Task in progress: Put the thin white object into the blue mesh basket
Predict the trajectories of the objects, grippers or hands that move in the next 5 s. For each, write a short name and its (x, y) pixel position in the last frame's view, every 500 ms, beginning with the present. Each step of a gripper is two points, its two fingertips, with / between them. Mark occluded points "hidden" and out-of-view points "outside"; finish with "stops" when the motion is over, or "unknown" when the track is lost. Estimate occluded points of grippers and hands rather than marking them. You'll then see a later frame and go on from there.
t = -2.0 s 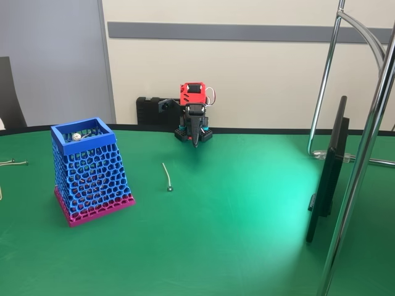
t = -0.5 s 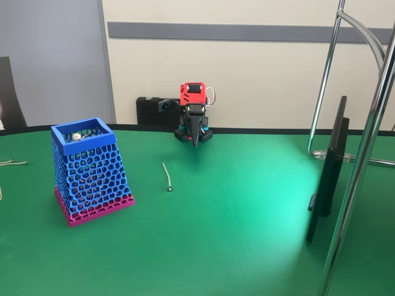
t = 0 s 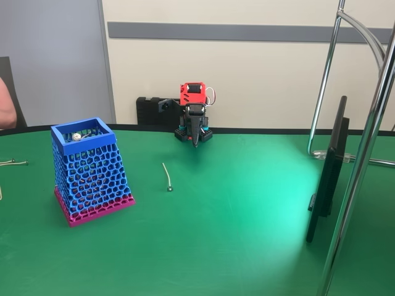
gripper: (195, 148)/(195, 148) (195, 148)/(195, 148) (196, 150)/(196, 150) (191, 152)/(191, 152) (180, 160)/(180, 160) (174, 166)/(173, 166) (172, 176)/(164, 176) (175, 182)/(168, 183) (175, 187)/(167, 187) (173, 189)/(166, 189) (170, 188)/(169, 188)

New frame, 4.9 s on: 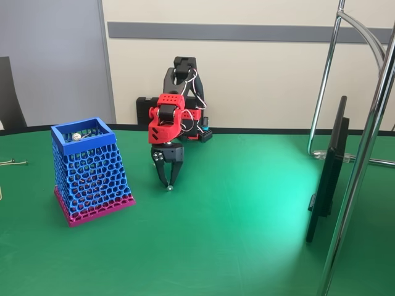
thin white cord with round metal head: (163, 177) (168, 178) (172, 160) (146, 113) (104, 107) (92, 109) (87, 111) (87, 107) (86, 107) (90, 123) (96, 138)
gripper: (170, 188)/(168, 188) (178, 188)/(177, 189) (190, 164)/(189, 163) (164, 109)/(163, 109) (93, 96)/(93, 96) (97, 104)/(96, 103) (78, 112)/(77, 111) (83, 82)/(78, 77) (81, 90)/(77, 86) (85, 101)/(80, 96) (114, 103)/(110, 99)

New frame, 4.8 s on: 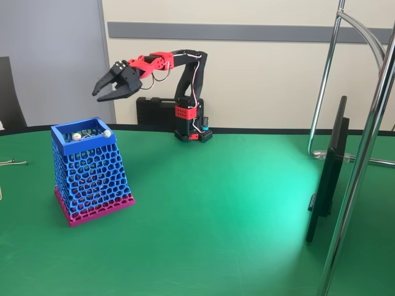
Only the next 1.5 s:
gripper: (96, 101)/(91, 96) (152, 113)/(150, 110) (187, 133)/(187, 131) (193, 145)/(193, 145)

